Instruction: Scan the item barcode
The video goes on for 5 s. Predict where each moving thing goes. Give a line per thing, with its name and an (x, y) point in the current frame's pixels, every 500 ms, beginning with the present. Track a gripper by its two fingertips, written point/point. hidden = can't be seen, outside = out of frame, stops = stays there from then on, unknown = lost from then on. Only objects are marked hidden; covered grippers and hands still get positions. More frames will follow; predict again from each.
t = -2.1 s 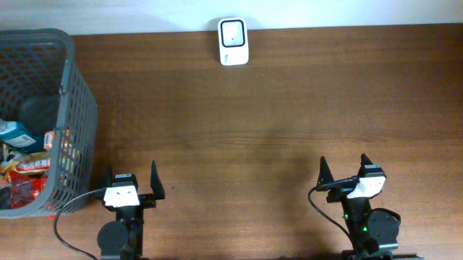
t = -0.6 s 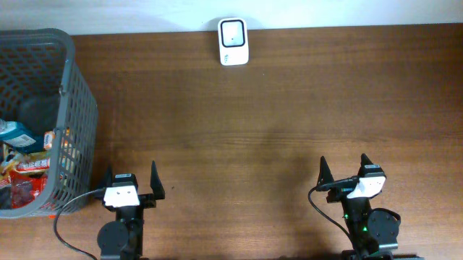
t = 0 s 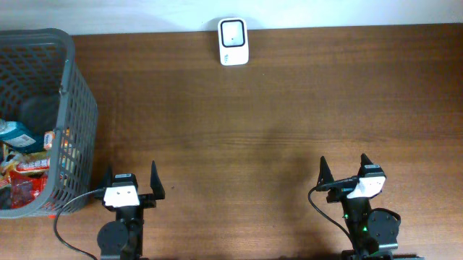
robot's left gripper: (111, 167)/(151, 163) (111, 166)/(151, 163) (124, 159)/(175, 176) (174, 98)/(204, 135) (145, 84)/(183, 98) (85, 84)/(130, 76) outside (7, 149)/(25, 109) (11, 157)/(32, 119) (16, 173)/(37, 135) (19, 187)/(37, 150)

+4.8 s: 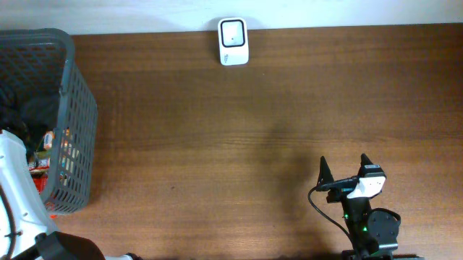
red snack bag: (30, 189) (30, 189) (30, 189) (30, 189) (30, 182) (27, 163) (27, 152) (41, 159) (58, 176) (58, 181) (55, 187)
robot's left gripper: (12, 183)/(31, 145) (24, 190)/(42, 156) (29, 199)/(46, 167) (36, 195)/(47, 175) (44, 194)/(49, 184) (34, 183)/(37, 177) (4, 123)/(4, 123) (41, 161)/(45, 156) (46, 168)/(60, 146) (67, 164)/(70, 158) (23, 112)/(23, 112)

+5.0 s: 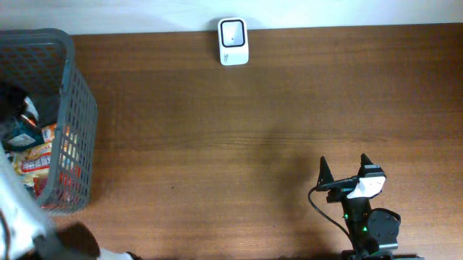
black and red snack packet: (28, 113) (156, 97) (242, 95) (266, 113) (271, 116) (271, 116) (271, 116) (271, 116) (271, 116) (271, 116) (276, 112)
red snack bag: (55, 187) (55, 188) (55, 188) (55, 188) hidden (55, 188) (47, 167) (39, 146) (30, 124) (190, 89) (243, 109)
robot's left gripper: (23, 112)/(23, 112) (168, 60)/(168, 60) (256, 92)/(257, 92) (270, 98)/(289, 100) (83, 59)/(113, 46) outside (61, 185)/(69, 160) (62, 187)/(63, 184) (15, 119)/(15, 119) (217, 74)/(217, 74) (247, 112)/(255, 113)

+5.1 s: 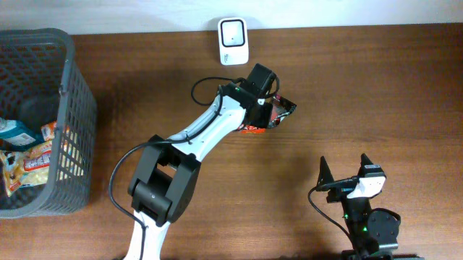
teal bottle: (18, 136) (18, 136) (18, 136) hidden hidden hidden hidden hidden hidden (29, 130) (22, 130)
robot's left gripper: (253, 115)/(262, 117) (179, 54)/(220, 54) (18, 77)/(63, 52) (29, 155)/(48, 122) (38, 172)/(54, 142) (42, 172)/(51, 155) (39, 182)/(56, 151) (48, 175)/(61, 146) (38, 161)/(45, 144) (24, 145)/(27, 139) outside/(6, 110)

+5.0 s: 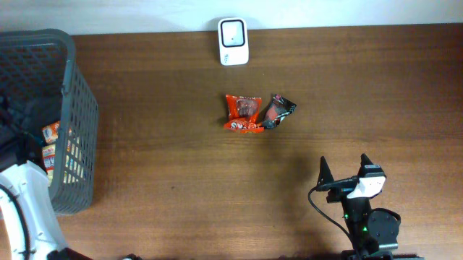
teal bottle: (22, 130) hidden hidden (35, 123) (45, 47) (257, 62) (257, 88) (262, 90) (266, 92) stops
robot's left gripper: outside/(6, 110) outside outside outside/(7, 108) (13, 47)/(22, 41) (234, 42)/(242, 41) (246, 71)/(255, 72) (252, 66)/(268, 70) (264, 67)/(276, 71) (216, 44)/(230, 46) outside/(11, 97)

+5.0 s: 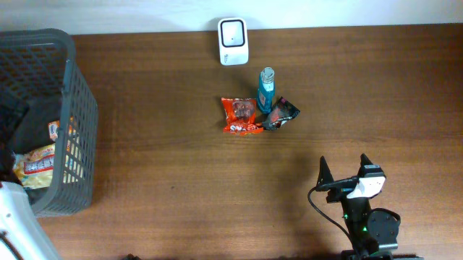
yellow snack bag: (40, 166) (40, 166) (41, 160) (76, 71) (212, 107) (205, 111) (199, 109) stops
robot's left gripper: outside/(11, 97) (39, 183)/(50, 150) (44, 165)/(44, 165) (69, 70)/(69, 70) (209, 94)/(209, 94) (197, 94)/(229, 99) (68, 22)/(110, 9) (3, 130)/(24, 95) (10, 125)/(27, 92) outside/(21, 84) (22, 144)/(41, 113)

